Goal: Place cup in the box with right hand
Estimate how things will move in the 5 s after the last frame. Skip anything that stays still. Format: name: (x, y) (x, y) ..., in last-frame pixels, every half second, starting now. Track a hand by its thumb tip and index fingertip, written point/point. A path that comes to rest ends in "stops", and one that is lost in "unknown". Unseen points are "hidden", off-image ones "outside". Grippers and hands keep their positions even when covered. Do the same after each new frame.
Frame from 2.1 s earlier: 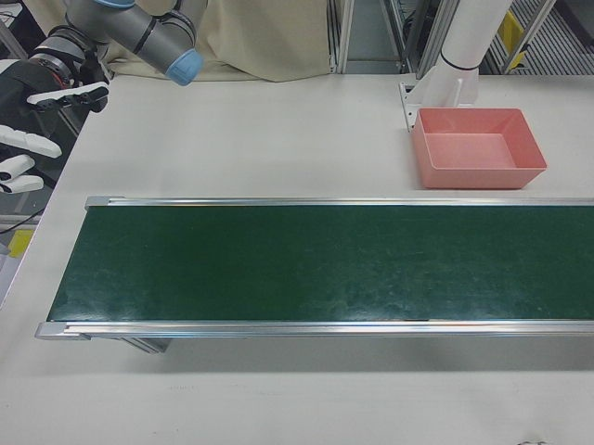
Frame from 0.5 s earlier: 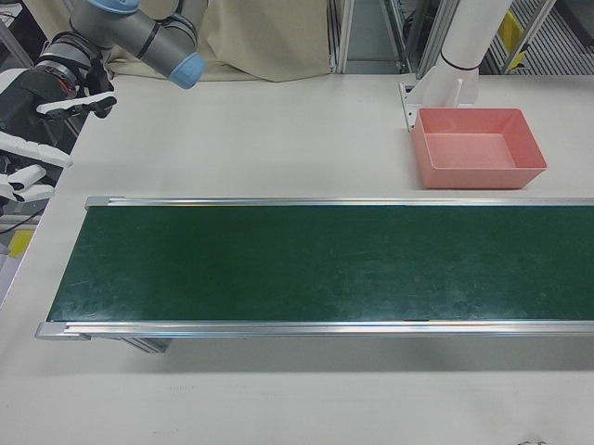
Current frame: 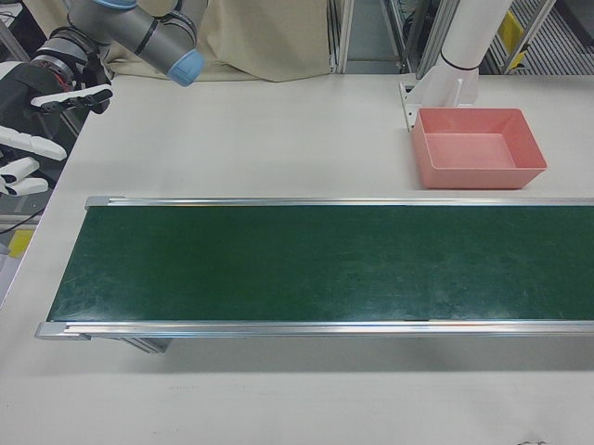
white five-fingered robot hand: (112, 92)/(66, 156) (115, 85)/(68, 147) (117, 78)/(71, 138) (119, 71)/(72, 130) (117, 62)/(69, 122) (119, 58)/(71, 119) (138, 72)/(95, 134) (187, 104)/(152, 166) (296, 164)/(274, 221) (396, 213)/(386, 268) (451, 213)/(445, 277)

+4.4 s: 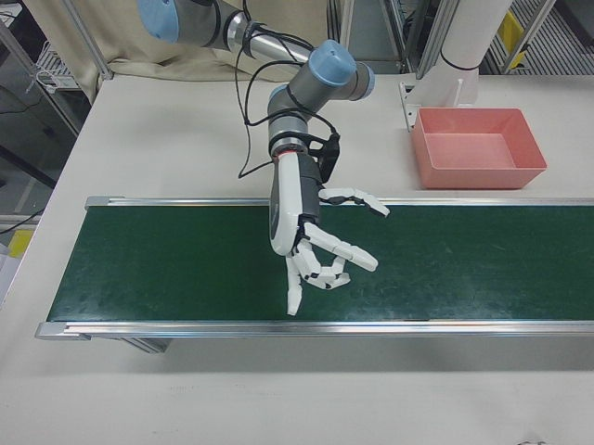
white five-fingered robot hand: (387, 213)/(376, 266) (442, 213)/(435, 275) (497, 213)/(494, 284) (526, 212)/(524, 286) (524, 211)/(518, 280) (516, 213)/(510, 287) (508, 216)/(502, 293) (502, 223)/(497, 298) (499, 233)/(495, 300) (496, 242)/(492, 303) (495, 247)/(491, 305)

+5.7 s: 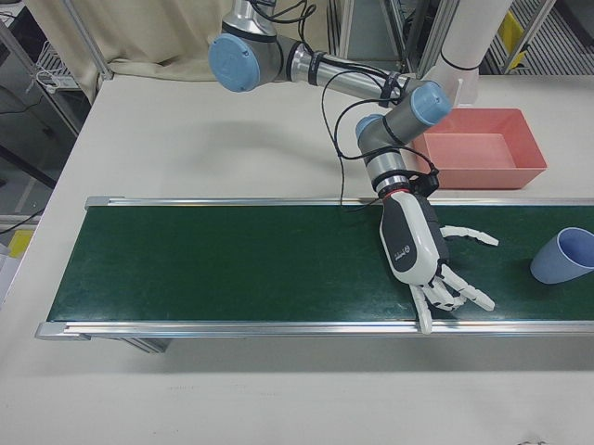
blue plastic cup: (565, 256) (549, 255) (532, 255) (513, 255) (492, 255) (472, 255) (452, 255) (433, 254) (413, 254) (394, 254) (375, 254)
white five-fingered robot hand: (497, 244)/(493, 307) (501, 235)/(494, 304) (505, 225)/(494, 300) (470, 193)/(456, 278) (403, 177)/(387, 272) (324, 188)/(306, 290) (289, 195)/(275, 299) (315, 198)/(313, 297) (335, 200)/(341, 296) (343, 204)/(349, 296) (352, 207)/(358, 297)

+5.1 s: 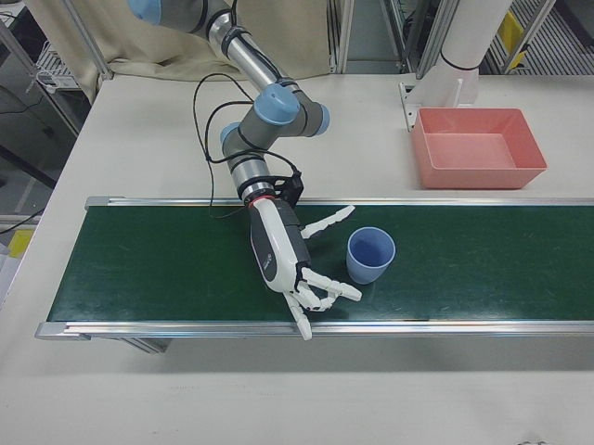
blue plastic cup: (370, 254) (357, 253) (343, 252) (360, 221) (400, 184) (459, 142) (504, 110) (494, 121) (471, 137) (448, 153) (446, 151)
white five-fingered robot hand: (354, 208)/(360, 297) (355, 208)/(364, 290) (357, 208)/(368, 283) (368, 188)/(393, 255) (402, 159)/(434, 215) (456, 123)/(489, 168) (500, 96)/(530, 130) (496, 101)/(518, 138) (499, 81)/(523, 130) (502, 61)/(529, 123) (401, 106)/(418, 167)

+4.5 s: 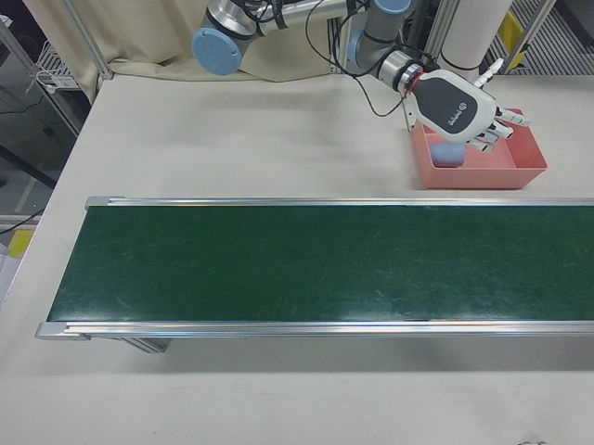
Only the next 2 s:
blue plastic cup: (446, 154) (446, 151) (445, 147) (445, 144) (444, 140)
white five-fingered robot hand: (502, 60)/(529, 122) (394, 109)/(410, 170) (286, 159)/(292, 218) (179, 208)/(173, 265) (91, 195)/(84, 248)

